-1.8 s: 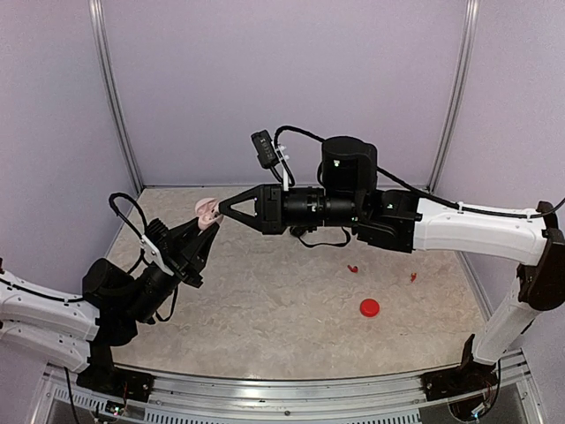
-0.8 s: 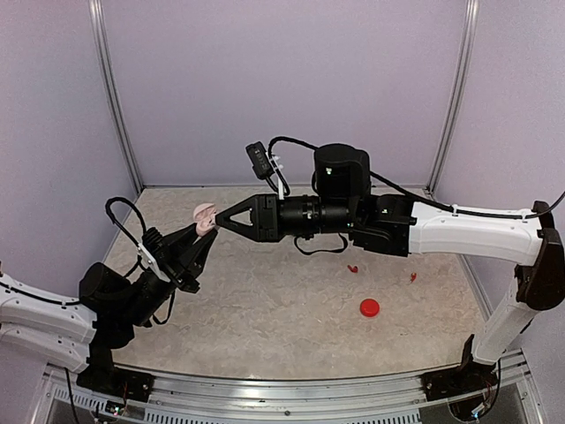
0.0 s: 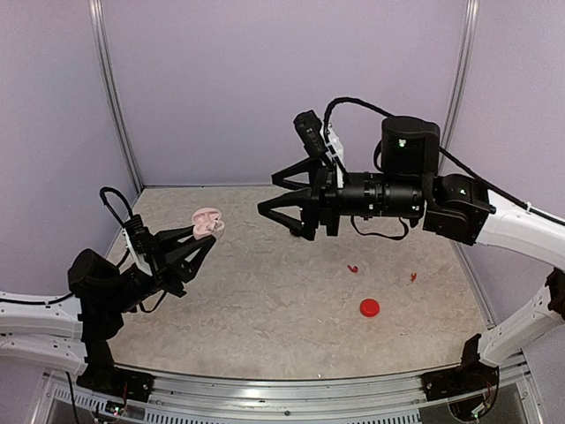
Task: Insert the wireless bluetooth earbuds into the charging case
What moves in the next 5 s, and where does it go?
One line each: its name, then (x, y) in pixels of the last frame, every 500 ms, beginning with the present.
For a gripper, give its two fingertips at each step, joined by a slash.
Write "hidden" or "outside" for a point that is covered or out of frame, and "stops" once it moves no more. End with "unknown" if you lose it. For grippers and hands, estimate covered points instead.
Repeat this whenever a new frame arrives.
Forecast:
pink charging case: (208, 224) (236, 244) (241, 248) (242, 249) (244, 251) (243, 250) (243, 251) (246, 254) (249, 261) (249, 263) (242, 255)
pink earbud: (215, 227) (244, 245) (248, 250) (247, 251) hidden hidden hidden (253, 258) (257, 264) (257, 266) (250, 257)
robot's left gripper: (207, 227)/(211, 236) (237, 246)/(236, 257) (240, 251)/(240, 262) (242, 254)/(241, 265) (244, 255)/(244, 266) (243, 251)/(244, 261) (242, 253)/(243, 264) (244, 256)/(244, 268) (249, 263)/(249, 274) (249, 264)/(249, 275) (242, 257)/(242, 268)
robot's right gripper: (260, 208)/(274, 179) (261, 236)/(271, 185) (248, 254)/(254, 200) (246, 256)/(253, 204) (236, 257)/(245, 208) (231, 246)/(248, 204) (229, 250)/(245, 207) (244, 227)/(251, 188) (232, 243)/(242, 209) (237, 249)/(247, 217) (253, 229)/(260, 192)

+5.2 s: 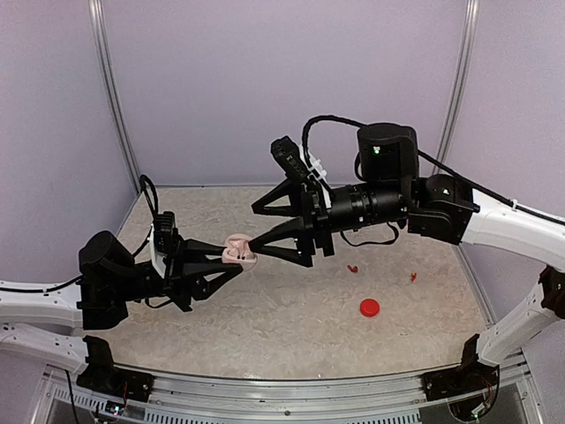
pink charging case: (239, 251) (236, 241) (235, 243) (233, 231) (238, 211) (253, 213) (269, 232) (268, 236) stops
robot's left gripper: (239, 254)/(239, 265) (235, 245)/(235, 256) (233, 241)/(234, 251) (236, 232)/(238, 239) (230, 214)/(234, 216) (257, 214)/(261, 213) (270, 235)/(274, 233) (264, 238)/(276, 233) (243, 226)/(269, 217) (224, 193)/(250, 186) (235, 192)/(261, 192)
robot's right gripper: (251, 245)/(254, 209) (243, 260)/(241, 230) (246, 263)/(242, 233) (261, 258)/(260, 224) (302, 231)/(309, 198) (309, 247)/(319, 221) (320, 239)/(331, 219) (330, 250)/(350, 238) (342, 270)/(368, 261) (352, 295)/(379, 283) (356, 315)/(378, 302)

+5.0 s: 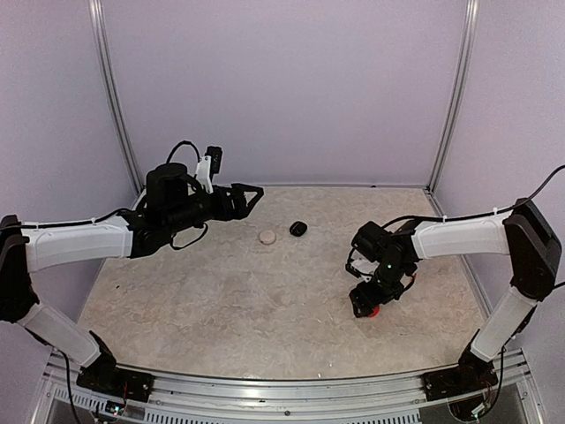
red charging case: (369, 307) (351, 316) (313, 326) (298, 333) (298, 333) (298, 333) (291, 300) (282, 230) (277, 214) (268, 212) (269, 211)
robot's left gripper: (235, 192)/(261, 192) (233, 196)/(259, 197) (218, 202)/(245, 202) (212, 214)/(237, 215) (202, 209)/(224, 211) (200, 211)/(222, 212) (194, 216)/(216, 217) (203, 225)/(226, 233) (234, 223)/(254, 236) (256, 218)/(275, 228) (263, 218)/(276, 224)
robot's right gripper: (356, 315)/(378, 302) (349, 323)/(362, 314) (300, 335)/(318, 326) (298, 328)/(310, 310) (297, 336)/(298, 313) (299, 348)/(297, 326) (291, 335)/(292, 318) (273, 236)/(287, 228) (270, 208)/(284, 205) (255, 213)/(269, 210) (258, 213)/(273, 212)

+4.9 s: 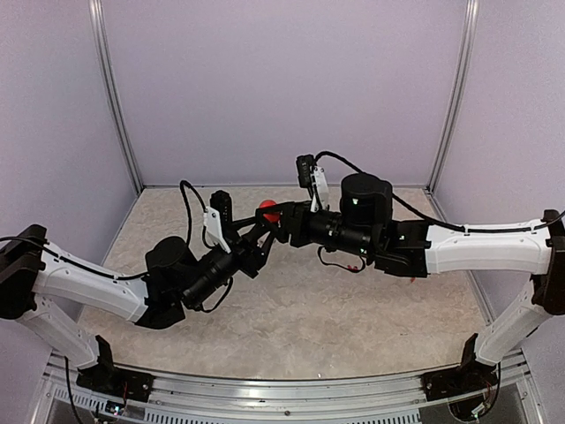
red charging case: (269, 211) (268, 210) (261, 209) (258, 215) (266, 228) (270, 235) (269, 234) (269, 235) (271, 237) (273, 242) (273, 242)
robot's left gripper: (262, 218)/(276, 224) (267, 219)/(275, 223) (259, 216)/(265, 220) (252, 220)/(255, 227) (264, 235)/(266, 243) (268, 239)/(269, 249) (274, 233)/(277, 249) (275, 237)/(277, 245) (277, 241)/(279, 249) (279, 246)/(281, 254) (279, 246)/(281, 255)
robot's right gripper: (258, 213)/(273, 211) (259, 212)/(275, 212) (266, 207)/(290, 200) (289, 205)/(292, 184) (275, 238)/(272, 218) (274, 234)/(272, 227) (272, 233)/(272, 227) (272, 231)/(272, 225) (275, 222)/(277, 207) (283, 223)/(285, 202) (271, 247)/(272, 220)

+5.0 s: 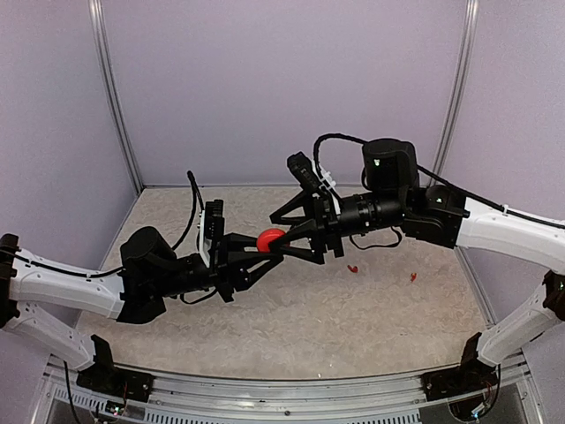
robot's left gripper: (279, 246)/(281, 255) (279, 245)/(281, 253) (281, 244)/(283, 252) (282, 240)/(284, 248) (283, 242)/(284, 249) (282, 242)/(284, 249) (282, 242)/(283, 249) (282, 240)/(283, 247) (283, 243)/(284, 249) (275, 242)/(277, 250) (263, 255)/(264, 265)
robot's right gripper: (271, 245)/(272, 219) (276, 229)/(280, 205) (276, 231)/(281, 202) (274, 234)/(282, 202) (278, 227)/(293, 191) (277, 234)/(290, 194) (273, 239)/(286, 202) (278, 230)/(292, 195) (287, 208)/(306, 174) (312, 197)/(332, 168) (336, 202)/(351, 189)

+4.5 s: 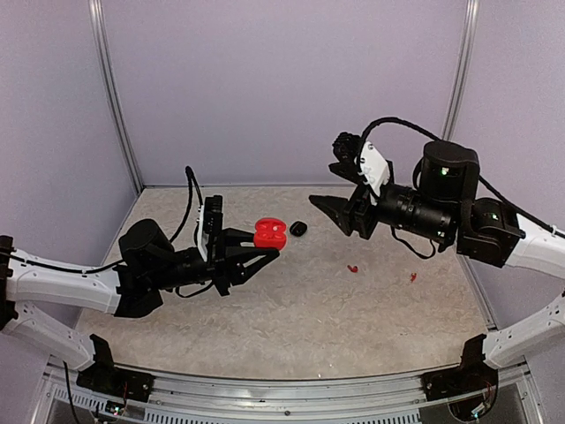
red charging case: (270, 234) (263, 246) (256, 257) (254, 259) (253, 258) (249, 255) (245, 251) stops
red earbud: (353, 269) (353, 269) (353, 269) (353, 269) (353, 269) hidden hidden (327, 296) (327, 296) (327, 296) hidden
robot's left gripper: (275, 242)/(277, 250) (263, 255)/(264, 265) (259, 265)/(261, 275) (257, 264)/(259, 274) (257, 264)/(259, 274) (257, 263)/(258, 274) (251, 256)/(253, 266) stops
robot's right gripper: (312, 197)/(332, 168) (336, 202)/(351, 189) (349, 249)/(363, 243) (353, 268)/(365, 263) (349, 268)/(357, 265) (339, 270)/(345, 267) (320, 297)/(323, 292) (334, 283)/(342, 274) (327, 278)/(335, 271) (319, 291)/(325, 282) (326, 306)/(332, 293)

